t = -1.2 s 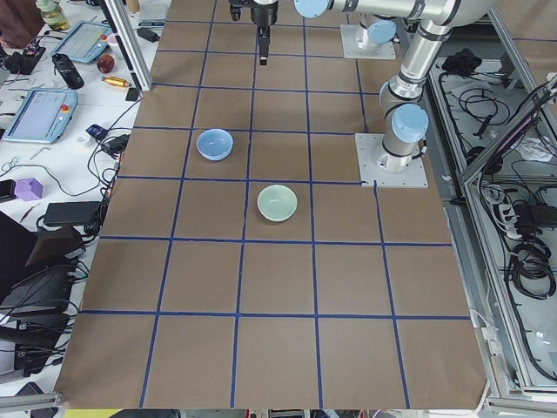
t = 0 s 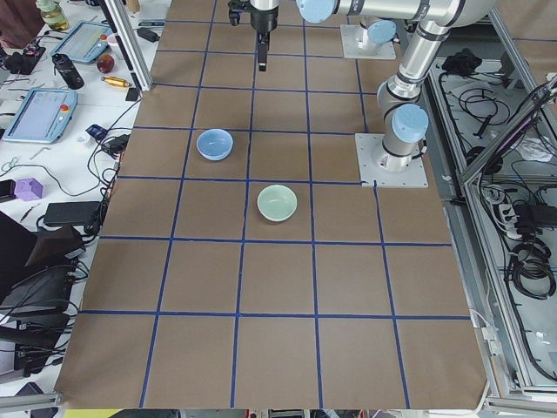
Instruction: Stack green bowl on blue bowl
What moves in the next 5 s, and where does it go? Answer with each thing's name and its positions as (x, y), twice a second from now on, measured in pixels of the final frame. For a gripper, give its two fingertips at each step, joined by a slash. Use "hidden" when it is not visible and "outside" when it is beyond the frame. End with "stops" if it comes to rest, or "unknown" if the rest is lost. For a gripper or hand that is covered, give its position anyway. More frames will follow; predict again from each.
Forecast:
green bowl: (277, 203) (277, 203) (277, 203) (277, 203) (277, 203) (269, 196) (261, 189) (237, 158) (226, 144) (216, 132) (215, 134)
black two-finger gripper: (262, 71)/(263, 60) (265, 118)/(263, 106) (269, 158)/(267, 144) (272, 194)/(272, 178) (276, 229)/(276, 212) (265, 222)/(266, 210) (254, 212)/(255, 206) (230, 178)/(230, 175) (220, 162)/(221, 159) (212, 149)/(213, 145) (210, 150)/(211, 147)

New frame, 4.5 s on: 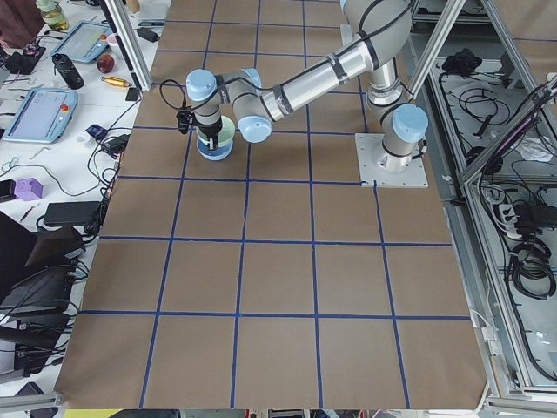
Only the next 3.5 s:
black two-finger gripper: (212, 149)/(213, 145) (210, 150)/(211, 147) (210, 153)/(211, 149) (209, 152)/(211, 146) (213, 139)/(214, 129) (235, 92)/(234, 82) (249, 78)/(248, 67) (261, 68)/(260, 59)

